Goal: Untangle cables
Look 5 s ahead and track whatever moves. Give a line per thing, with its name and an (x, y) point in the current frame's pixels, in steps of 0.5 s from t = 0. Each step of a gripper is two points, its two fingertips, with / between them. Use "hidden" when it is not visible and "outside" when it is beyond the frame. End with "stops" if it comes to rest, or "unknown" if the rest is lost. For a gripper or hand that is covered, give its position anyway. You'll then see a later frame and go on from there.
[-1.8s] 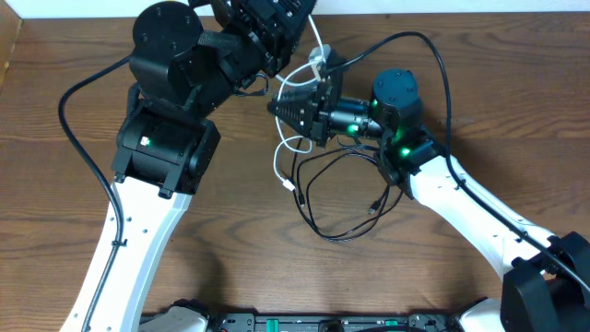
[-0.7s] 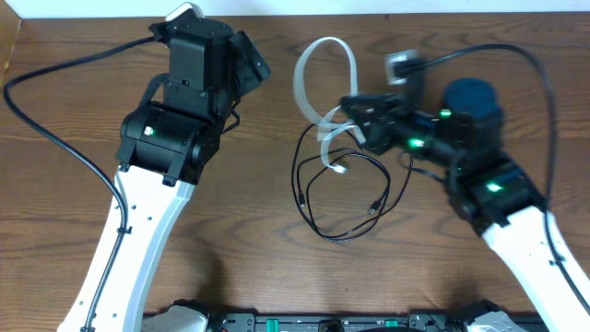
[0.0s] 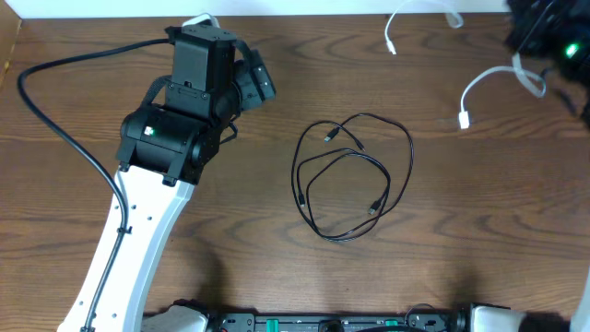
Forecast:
white cable: (484, 46) (539, 47) (530, 54) (519, 56) stops
black cable: (352, 172) (352, 172) (352, 172) (352, 172) (352, 172) (352, 172) (353, 169) (355, 163) (374, 127) (338, 108) (333, 102)
robot's left gripper: (214, 83)/(261, 66) (222, 90)/(268, 75) (230, 100)/(274, 87) (241, 96)/(285, 89) (310, 155)/(343, 174) (346, 208)/(366, 230) (358, 217)/(369, 229) (361, 217)/(362, 218) (383, 93)/(385, 95) (322, 10)/(325, 11) (325, 13)/(327, 13)
robot's right gripper: outside outside (550, 8)/(577, 28) (544, 10)/(580, 38) (532, 33)/(577, 60) (521, 47)/(566, 70) (520, 50)/(565, 72) (517, 53)/(563, 75) (492, 46)/(530, 56) (482, 51)/(520, 35) (381, 87)/(406, 52)

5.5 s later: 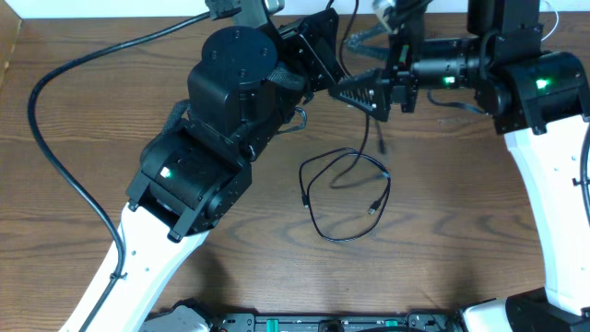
black cable: (358, 97) (354, 104) (461, 77) (545, 85) (570, 126) (563, 129) (563, 109) stops
robot's left gripper: (329, 15)/(331, 15) (319, 23)/(337, 14) (311, 34)/(341, 24) (306, 47)/(339, 42) (312, 49)/(344, 43) (318, 60)/(349, 56) (304, 92)/(335, 95) (338, 144)/(360, 154) (377, 174)/(397, 186) (376, 183)/(397, 195) (370, 192)/(390, 203)
robot's right gripper: (331, 89)/(345, 50) (333, 51)/(333, 51) outside outside outside outside outside (540, 59)/(580, 88) stops

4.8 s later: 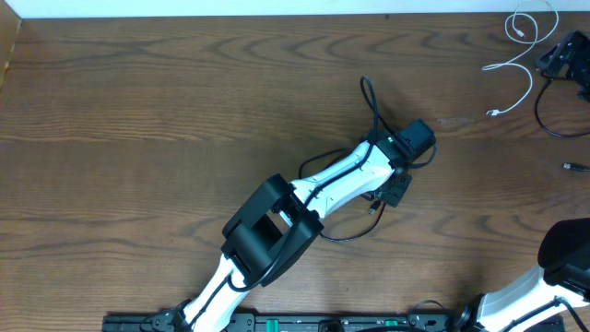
black cable: (345, 191) (345, 191) (350, 165) (351, 138) (335, 121) (326, 87) (310, 80) (345, 89) (474, 95) (578, 116) (580, 199)
robot's left gripper: (372, 185)/(393, 196) (375, 198)/(392, 208) (369, 194)/(371, 195) (342, 100)/(344, 100) (326, 69)/(327, 69) outside outside (289, 27)/(295, 18) (251, 72)/(268, 56) (250, 76)/(269, 62) (255, 82)/(274, 69)
robot's right gripper: (540, 62)/(581, 90) (540, 62)/(581, 90) (531, 54)/(569, 81) (471, 49)/(506, 66) (401, 57)/(431, 61) (367, 69)/(382, 52) (313, 93)/(313, 68) (318, 59)/(318, 59) outside outside outside

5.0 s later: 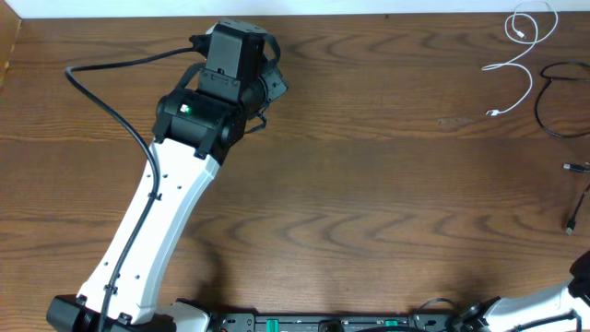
black cable: (580, 205) (573, 157) (570, 150) stops
robot's left gripper: (255, 82)/(274, 69) (256, 81)/(275, 71) (254, 93)/(304, 94) (254, 95)/(304, 98) stops
robot's right gripper: outside outside (544, 61)/(587, 86) (477, 93)/(537, 92) (492, 107)/(561, 103) (511, 128)/outside (478, 154)/(554, 137) (441, 181)/(502, 166) (427, 189)/(481, 175) (424, 193)/(475, 180) (424, 193)/(475, 180)

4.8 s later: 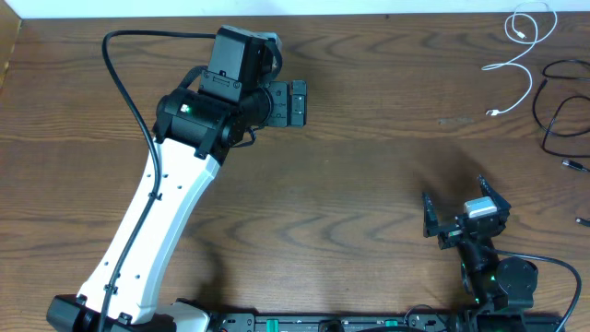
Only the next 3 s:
robot's left gripper: (254, 95)/(304, 98) (243, 94)/(293, 96) (179, 116)/(230, 110) (170, 175)/(217, 170) (176, 190)/(222, 186) stops

